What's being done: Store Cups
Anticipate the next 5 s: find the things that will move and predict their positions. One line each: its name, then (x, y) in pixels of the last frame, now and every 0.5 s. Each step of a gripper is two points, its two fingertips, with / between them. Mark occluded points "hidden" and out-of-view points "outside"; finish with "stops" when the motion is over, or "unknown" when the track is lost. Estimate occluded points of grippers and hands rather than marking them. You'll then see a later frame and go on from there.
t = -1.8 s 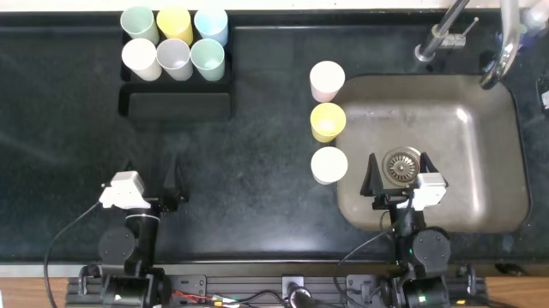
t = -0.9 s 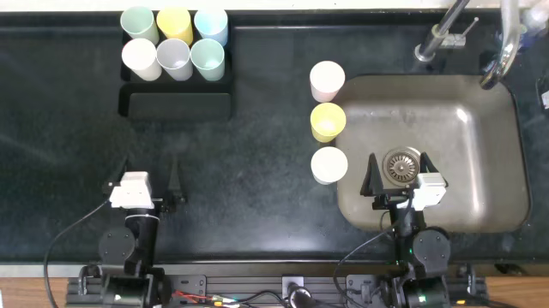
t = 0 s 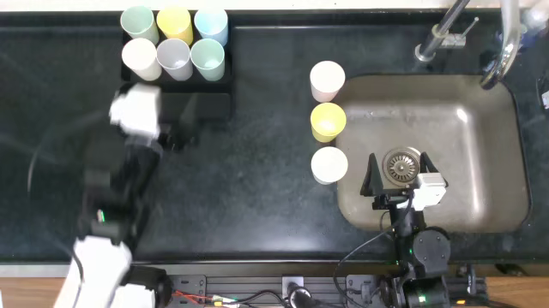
pink cup: (327, 81) (327, 81) (327, 81) (327, 81) (323, 83) (236, 55) (154, 69) (137, 90) (134, 90) stops
left gripper: (146, 91)/(194, 93) (219, 80)/(249, 93) (293, 69)/(305, 93) (322, 68)/(325, 92) (317, 72)/(319, 92) (219, 46)/(232, 69) (135, 60)/(154, 82) (124, 80)/(142, 98) (123, 80)/(140, 97) (123, 82)/(140, 98) (114, 66)/(143, 85)

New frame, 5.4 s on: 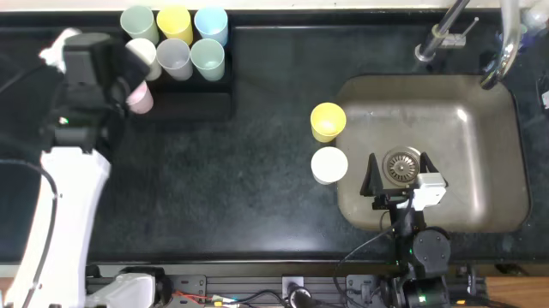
yellow cup: (328, 122) (328, 122) (328, 122) (309, 107) (279, 82) (246, 65) (201, 82) (173, 93) stops
left gripper: (105, 50)/(145, 72) (252, 65)/(272, 96) (316, 89)/(321, 119) (304, 88)/(305, 115) (274, 70)/(271, 98) (241, 59)/(236, 87) (200, 72)/(195, 101) (174, 81)/(170, 110) stops

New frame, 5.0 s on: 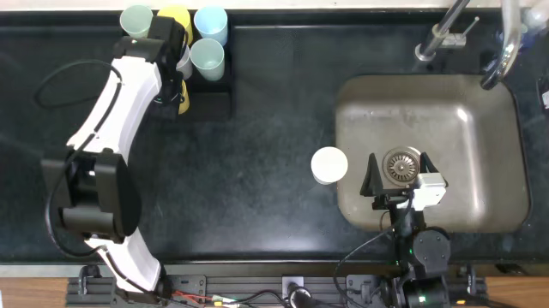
left gripper: (172, 80)/(168, 113) (170, 74)/(165, 110) (124, 4)/(165, 14) (101, 49)/(157, 50) (112, 134)/(166, 134) (138, 153)/(185, 157) (142, 155)/(190, 160) stops
right gripper: (372, 153)/(424, 152) (372, 153)/(424, 152) (372, 153)/(424, 152) (372, 153)/(424, 152) (372, 153)/(424, 152) (372, 153)/(424, 152) (372, 153)/(424, 152) (372, 153)/(424, 152) (375, 153)/(427, 153) (368, 159)/(407, 145) (356, 163)/(380, 143)

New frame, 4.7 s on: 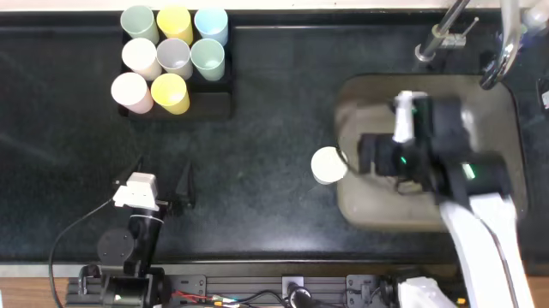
white cup: (329, 165) (329, 164) (329, 162) (291, 131) (244, 93) (225, 90) (215, 96) (213, 97) (214, 94) stops
right gripper: (363, 164)/(392, 139) (352, 162)/(372, 145) (341, 160)/(351, 150) (301, 131)/(310, 123) (255, 95)/(262, 88) (233, 93)/(240, 85) (220, 100)/(228, 92) (216, 104)/(226, 93) (215, 105)/(230, 90) (279, 97)/(303, 74) (359, 88)/(394, 55)

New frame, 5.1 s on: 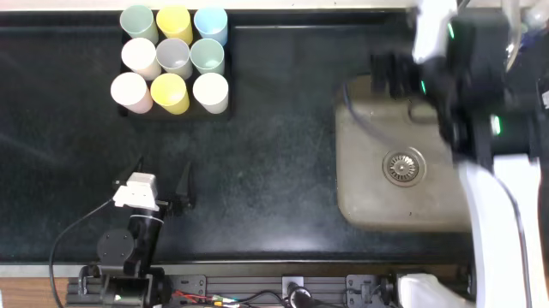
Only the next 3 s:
right gripper: (375, 86)/(412, 51) (376, 142)/(439, 128) (370, 156)/(431, 141) (357, 162)/(408, 149) stops

